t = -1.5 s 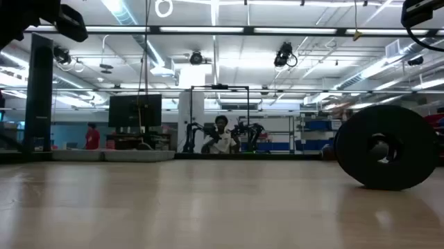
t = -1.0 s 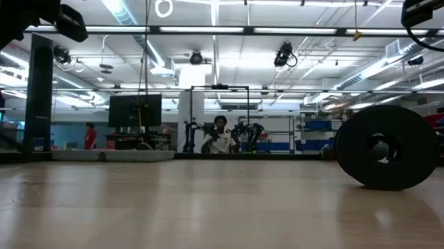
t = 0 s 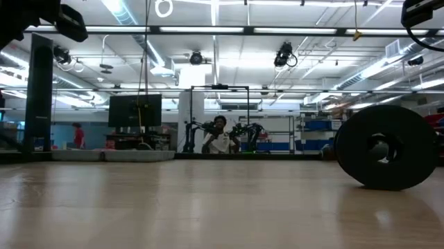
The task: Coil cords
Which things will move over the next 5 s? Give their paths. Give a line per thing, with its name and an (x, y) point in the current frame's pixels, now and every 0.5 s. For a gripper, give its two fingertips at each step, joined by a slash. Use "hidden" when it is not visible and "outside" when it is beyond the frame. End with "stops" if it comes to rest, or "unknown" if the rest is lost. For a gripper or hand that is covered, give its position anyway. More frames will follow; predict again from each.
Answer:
robot's left gripper: outside outside outside outside outside (95, 4)/outside (110, 8)/(106, 2) (134, 10)/(131, 4) (185, 13)/(184, 7) (244, 43)/(244, 38) (280, 55)/(280, 49)
robot's right gripper: outside outside outside outside outside outside outside (379, 1)/(377, 4) (359, 33)/(358, 36) (354, 61)/(353, 63) (364, 82)/(363, 85)

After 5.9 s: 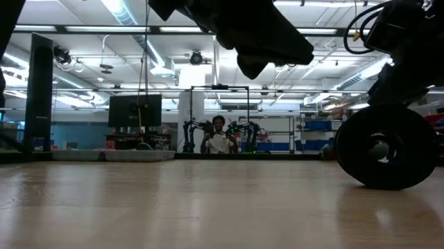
robot's left gripper: (311, 57)/(311, 50) (311, 92)/(308, 86) (331, 93)/(332, 88) (335, 91)/(337, 87) (355, 82)/(359, 76) (338, 105)/(342, 100) (341, 100)/(345, 95) (349, 89)/(355, 83) (362, 67)/(370, 58) (356, 127)/(364, 124) (327, 156)/(333, 156)
robot's right gripper: (373, 102)/(371, 104) (424, 83)/(420, 87) (442, 137)/(438, 139) (431, 132)/(428, 134) (442, 118)/(438, 120) (413, 134)/(411, 136) (426, 134)/(423, 135) outside outside outside outside/(440, 182)

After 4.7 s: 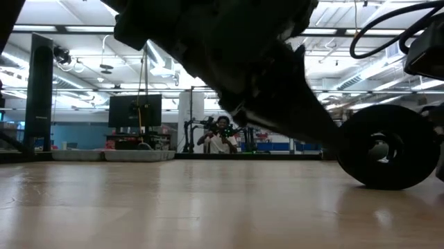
black spool: (386, 147) (386, 147) (383, 147) (377, 143) (376, 143) (366, 144) (349, 126) (350, 91) (353, 72) (357, 53) (304, 54)
black cord: hidden hidden hidden (409, 183) (402, 182) (388, 179) (353, 167) (322, 141) (340, 120) (357, 98) (300, 107)
robot's left gripper: (339, 145)/(346, 145) (325, 156)/(333, 156) (337, 141)/(348, 140) (336, 137)/(347, 137) (347, 153)/(350, 152) (353, 161)/(353, 161) (328, 142)/(328, 142) (332, 92)/(332, 92) (339, 63)/(339, 63) (342, 44)/(342, 44) (287, 103)/(287, 103)
robot's right gripper: outside/(443, 181) (437, 181)/(432, 181) (407, 178)/(403, 178) (400, 174)/(396, 174) (402, 173)/(398, 173) (395, 166)/(391, 167) (422, 145)/(418, 146) (419, 125)/(415, 127) (407, 131)/(404, 132) (384, 150)/(382, 150) (365, 143)/(364, 144)

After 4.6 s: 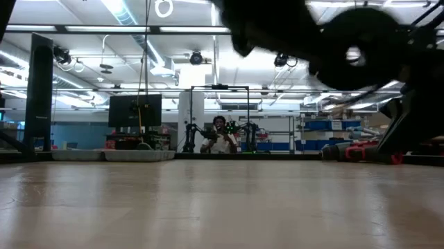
black spool: (357, 49) (290, 56) (244, 46) (236, 21) (240, 12) (243, 4) (244, 0) (241, 9) (231, 29) (224, 45) (226, 36)
black cord: (361, 94) (285, 110) (231, 105) (219, 81) (224, 75) (228, 69) (232, 69) (240, 75) (261, 74) (283, 77) (263, 101)
robot's left gripper: (333, 62)/(333, 62) (270, 103)/(270, 103) (222, 51)/(222, 51) (223, 20)/(223, 20) (232, 8)/(232, 8) (236, 0)/(236, 0) (236, 1)/(236, 1) (227, 20)/(227, 20) (219, 31)/(219, 31) (207, 62)/(207, 62) (213, 46)/(213, 46)
robot's right gripper: (380, 153)/(378, 153) (357, 137)/(356, 138) (293, 93)/(293, 95) (246, 96)/(246, 99) (230, 85)/(230, 91) (227, 82)/(227, 86) (223, 80)/(224, 82) (238, 98)/(238, 98) (255, 82)/(255, 82) (303, 93)/(302, 93) (311, 138)/(310, 140)

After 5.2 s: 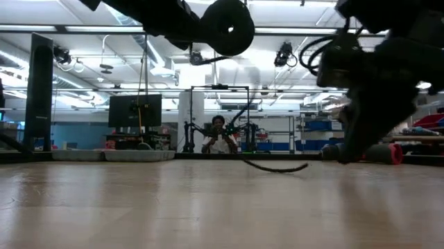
black spool: (228, 27) (225, 15) (228, 8) (230, 0) (232, 0) stops
black cord: (243, 115) (210, 128) (214, 123) (217, 119) (223, 115) (225, 115) (229, 113) (233, 110) (236, 107) (238, 100) (248, 91)
robot's left gripper: (212, 39)/(212, 39) (214, 25)/(214, 25) (210, 33)/(210, 33) outside outside outside outside outside outside outside outside
robot's right gripper: (348, 158)/(342, 161) (283, 66)/(281, 75) (270, 58)/(269, 67) (255, 76)/(254, 84) (242, 111)/(240, 117) (238, 104)/(235, 109) (238, 88)/(233, 93) (234, 80)/(231, 80) (232, 82)/(230, 82) (230, 84)/(230, 84) (243, 96)/(243, 96)

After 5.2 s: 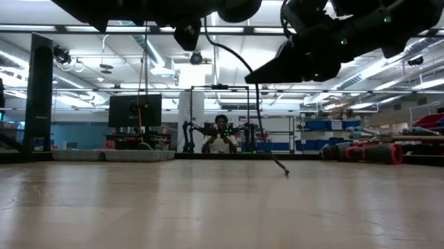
black spool: (236, 0) (216, 64) (211, 77) (231, 29) (237, 5) (236, 8) (236, 8) (235, 9) (235, 9) (230, 10) (216, 15)
black cord: (254, 88) (294, 95) (300, 103) (296, 118) (281, 132) (267, 142) (267, 142) (267, 142) (267, 142) (270, 139) (272, 135)
robot's left gripper: (225, 1)/(225, 1) (203, 72)/(203, 72) (192, 100)/(192, 100) (226, 26)/(226, 26) (226, 10)/(226, 10) (222, 15)/(222, 15) (221, 13)/(221, 13) (223, 18)/(223, 18) (223, 18)/(223, 18) (218, 14)/(218, 14) (196, 37)/(196, 37)
robot's right gripper: (248, 81)/(248, 81) (289, 84)/(289, 84) (330, 98)/(330, 98) (309, 132)/(308, 133) (335, 134)/(329, 143) (300, 98)/(296, 107) (264, 90)/(261, 95) (246, 92)/(244, 95) (238, 91)/(237, 94) (238, 90)/(238, 90) (228, 76)/(228, 76)

